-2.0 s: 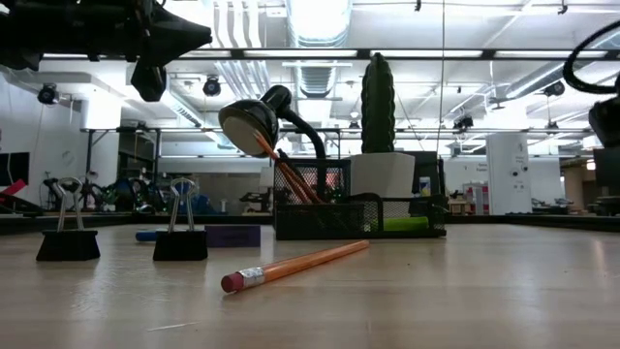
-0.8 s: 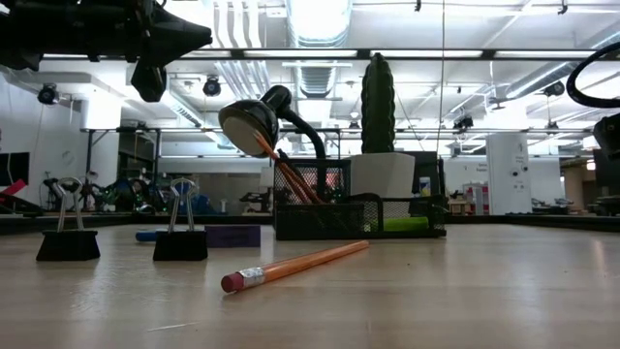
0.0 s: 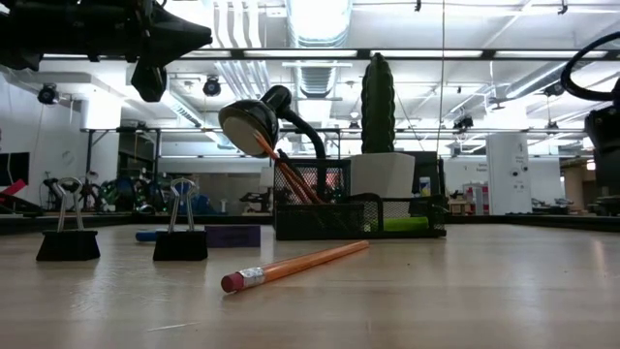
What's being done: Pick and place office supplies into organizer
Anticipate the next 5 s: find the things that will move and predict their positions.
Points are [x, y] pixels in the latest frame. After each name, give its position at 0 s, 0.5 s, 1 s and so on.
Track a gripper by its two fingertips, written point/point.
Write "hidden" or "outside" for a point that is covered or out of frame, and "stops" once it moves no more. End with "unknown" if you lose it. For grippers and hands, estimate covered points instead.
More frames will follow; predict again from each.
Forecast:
black pen: hidden hidden hidden hidden [373, 98] [329, 114] [314, 131] [319, 150] [324, 169] [316, 183] [314, 186]
robot's right gripper: outside outside [569, 170]/[569, 170] [414, 104]/[414, 105] [358, 55]/[358, 56] [318, 84]/[319, 85] [306, 121]/[306, 122] [312, 145]/[313, 145] [314, 151]/[314, 151] [312, 149]/[316, 152] [315, 104]/[318, 110]

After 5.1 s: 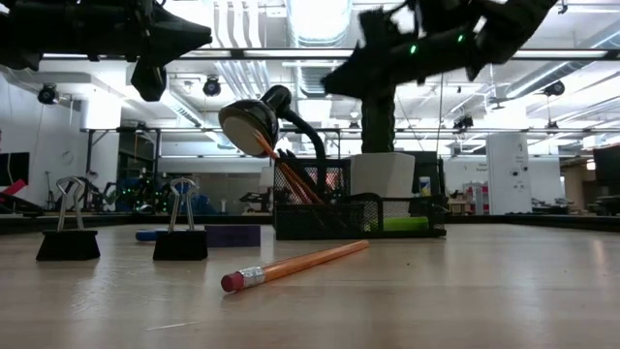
robot's right gripper: [319, 85]/[322, 90] [393, 44]/[388, 59] outside/[571, 35] outside outside outside outside outside outside outside [542, 118]/[541, 120]

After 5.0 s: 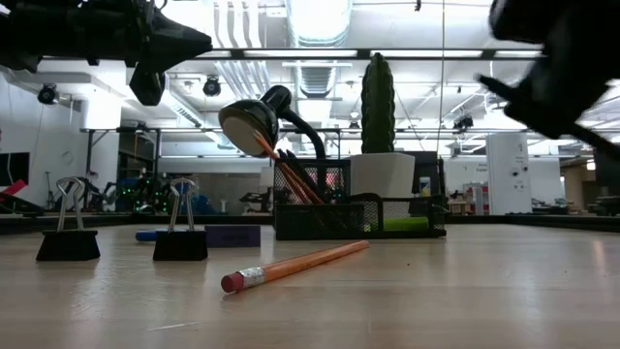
black pen: [554, 117] [422, 110] [392, 101] [362, 93] [340, 110] [318, 127] [316, 146] [317, 159] [315, 166] [312, 171] [310, 178]
robot's right gripper: [542, 118]/[541, 120] [404, 92]/[404, 93] [377, 91]/[377, 92] [359, 79]/[359, 79] [327, 89]/[328, 90] [311, 114]/[312, 115] [304, 133]/[305, 133] [309, 151]/[309, 152] [308, 163]/[308, 163] [301, 155]/[302, 159] [293, 138]/[296, 144]

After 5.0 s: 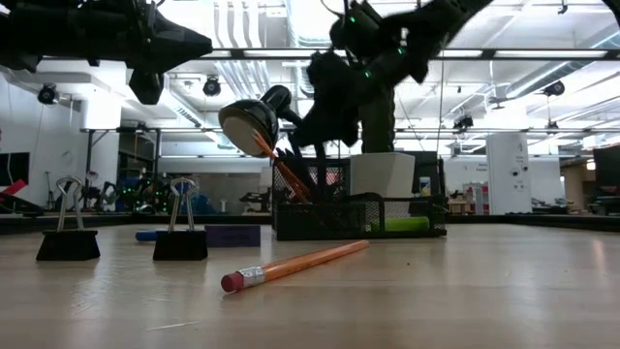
robot's left gripper: [210, 45]/[210, 42] [210, 45]/[210, 42] [210, 44]/[210, 41] [210, 44]/[210, 41] [210, 44]/[210, 41] [224, 12]/outside [216, 63]/[206, 51] [209, 119]/[197, 108] [117, 126]/[113, 113] outside outside
robot's right gripper: [293, 138]/[296, 144] [303, 90]/[305, 98] outside/[353, 8] [431, 41]/[428, 51] [454, 73]/[453, 78] [454, 80]/[453, 86] stops

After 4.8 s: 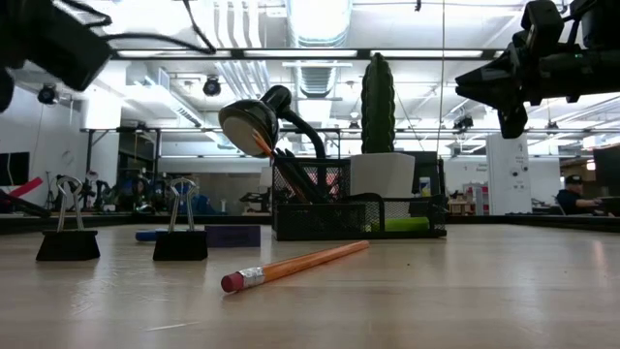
black binder clip: hidden hidden hidden hidden hidden hidden hidden hidden hidden [289, 81] [331, 109]
robot's left gripper: outside outside outside outside outside outside outside outside [204, 56]/[204, 56] [299, 57]/[299, 57] [320, 99]/[320, 99]

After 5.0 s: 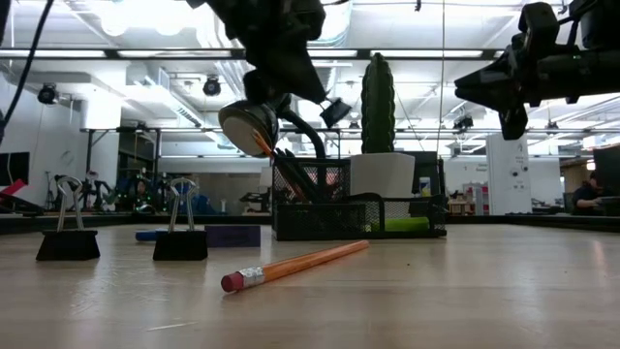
black binder clip: [331, 109] [326, 142] [308, 175] [307, 187] [306, 188] [291, 195] [291, 196] [318, 213] stops
robot's left gripper: [320, 99]/[320, 99] [318, 133]/[318, 133] [300, 159]/[300, 159] [297, 170]/[297, 170] [296, 170]/[296, 170] [281, 180]/[281, 180] [282, 180]/[282, 180] [282, 180]/[283, 180] [281, 153]/[281, 149] [230, 105]/[226, 96] [123, 135]/[110, 121]
robot's right gripper: [452, 87]/[452, 92] [452, 88]/[452, 94] [451, 93]/[451, 99] [450, 96]/[450, 101] [450, 96]/[450, 101] [451, 101]/[451, 106] stops

